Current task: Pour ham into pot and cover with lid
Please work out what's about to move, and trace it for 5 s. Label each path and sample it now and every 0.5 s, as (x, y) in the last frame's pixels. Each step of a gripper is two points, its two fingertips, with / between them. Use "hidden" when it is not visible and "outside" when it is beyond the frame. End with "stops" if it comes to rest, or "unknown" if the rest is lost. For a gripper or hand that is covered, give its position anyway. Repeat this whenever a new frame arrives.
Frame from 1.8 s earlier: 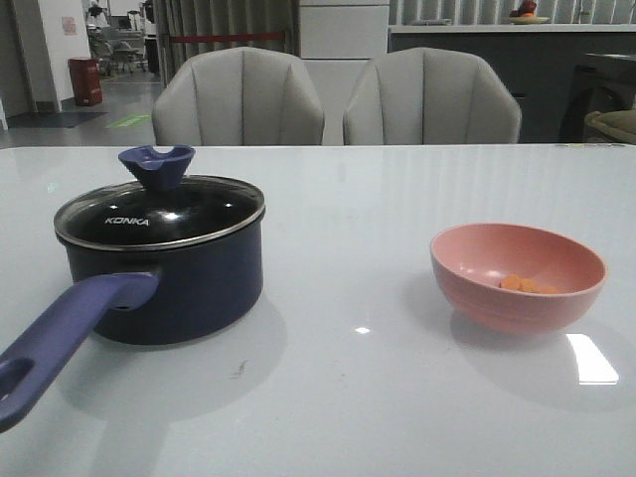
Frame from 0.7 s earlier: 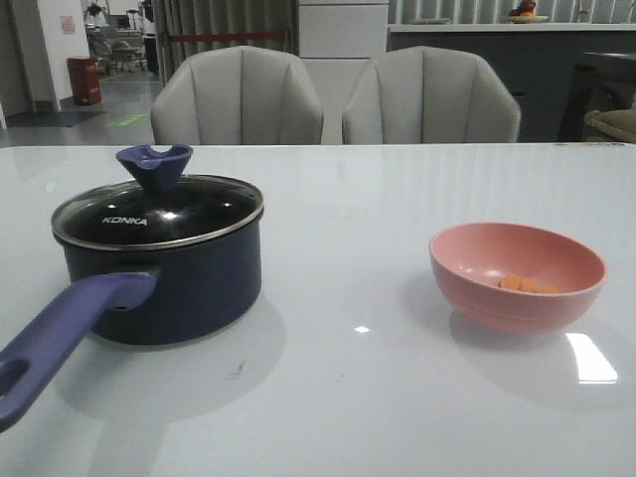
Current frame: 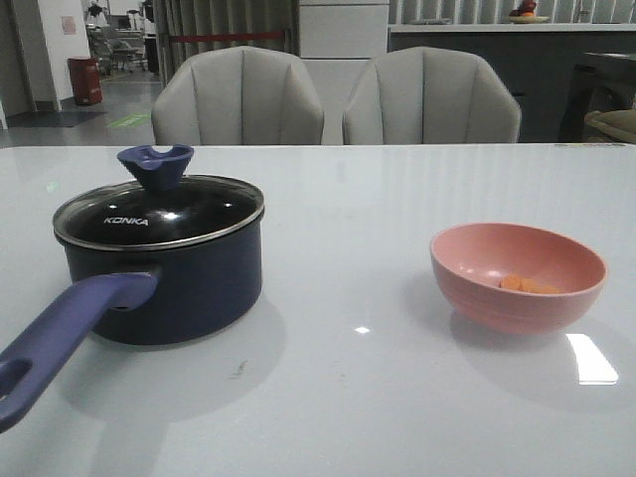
glass lid with blue knob: (159, 205) (159, 205) (159, 205) (159, 205) (159, 205) (159, 205) (159, 205) (159, 205) (131, 184) (55, 129) (10, 158)
left gripper: outside outside outside (85, 113)/(190, 107) (101, 138)/(207, 134) (104, 168)/(212, 166) (110, 180)/(210, 178) (117, 185)/(204, 184) (93, 165)/(166, 163) (28, 111)/(67, 107) outside

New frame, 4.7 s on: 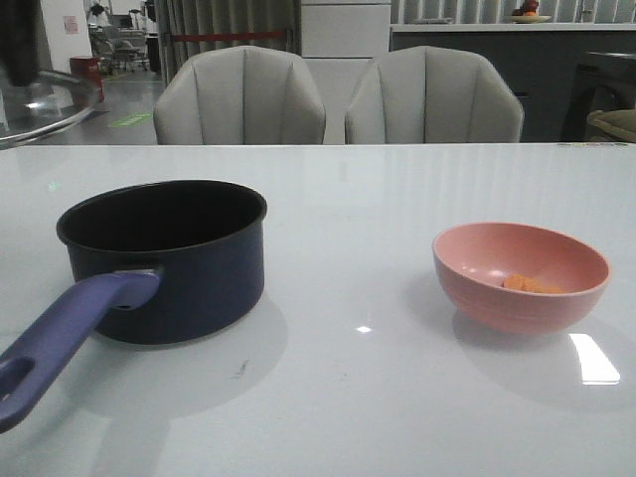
glass lid with blue knob: (22, 105) (1, 197) (8, 285) (10, 301) stops

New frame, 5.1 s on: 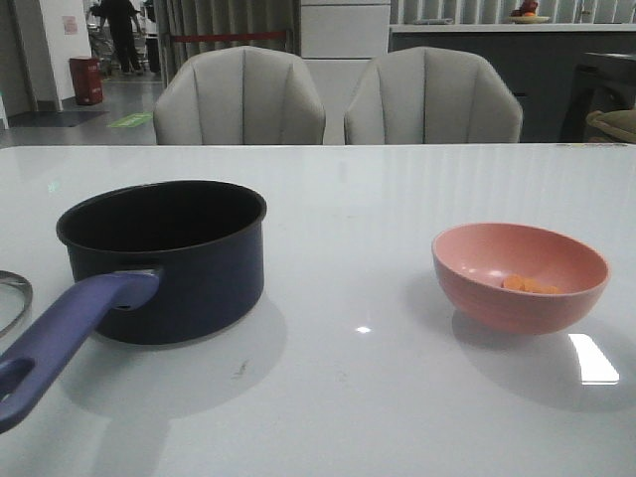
pink bowl: (519, 277) (519, 277) (519, 277) (517, 271) (469, 179) (243, 88) (154, 80) (139, 72) (136, 94) (206, 99) (327, 107)
orange ham slices: (528, 287) (528, 287) (528, 287) (526, 281) (480, 190) (254, 108) (166, 115) (161, 132) hidden hidden hidden
right gripper: outside (608, 164)/(634, 170) (552, 258)/(624, 263) (568, 275)/(599, 277) (518, 172)/(549, 168) (302, 82)/(332, 79) (208, 80)/(233, 80) (172, 109)/(196, 113) (176, 149)/(196, 144) (249, 138)/(272, 133) (375, 117)/(405, 112)

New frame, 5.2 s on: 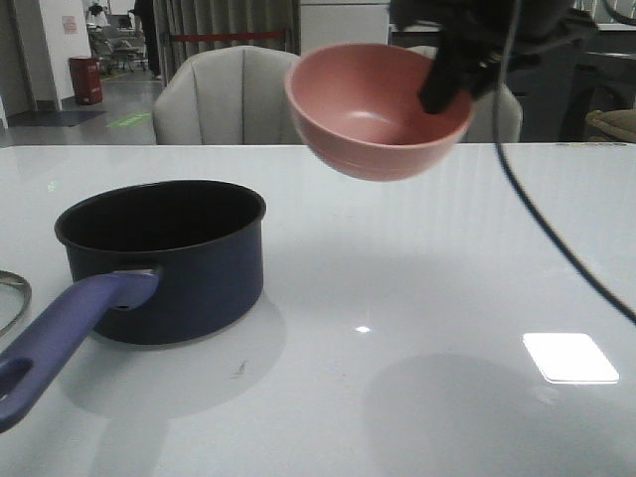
pink bowl: (380, 110) (503, 226) (525, 275) stops
right gripper: (430, 107)/(462, 103) (552, 223)/(583, 221) (559, 270)/(618, 273) (573, 118)/(633, 123) outside outside outside outside outside outside outside

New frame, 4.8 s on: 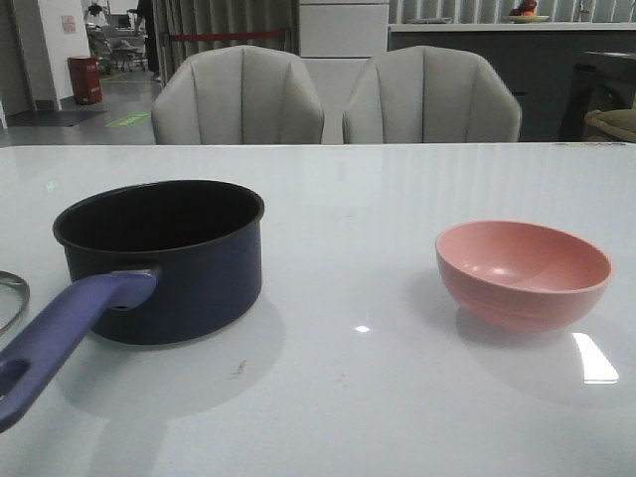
glass lid with blue knob: (10, 301) (10, 301) (10, 301) (11, 301) (12, 300) (12, 297) (8, 291) (10, 289) (15, 290) (17, 287) (14, 272)

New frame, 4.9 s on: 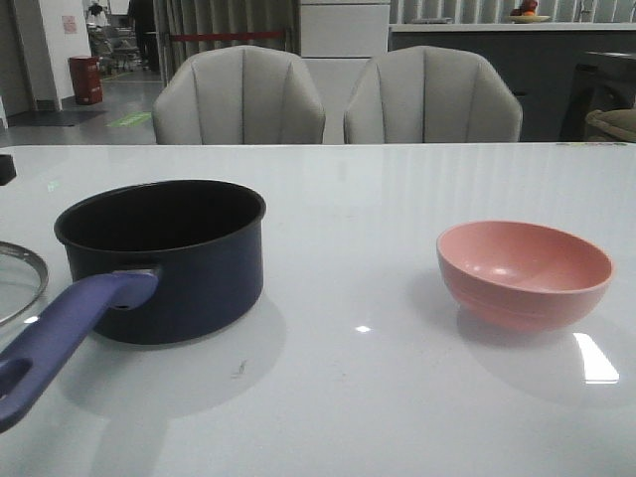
glass lid with blue knob: (15, 281) (11, 226) (43, 119) (117, 165) (148, 190) (154, 196) (151, 193) (154, 198) (155, 206) stops
left gripper: (0, 256)/(0, 257) outside (0, 84)/(68, 86) (78, 134)/(151, 138) (113, 160)/(188, 164) (120, 168)/(193, 171) (115, 164)/(188, 169) (119, 167)/(195, 171) (120, 169)/(200, 172) (117, 142)/(199, 146) outside

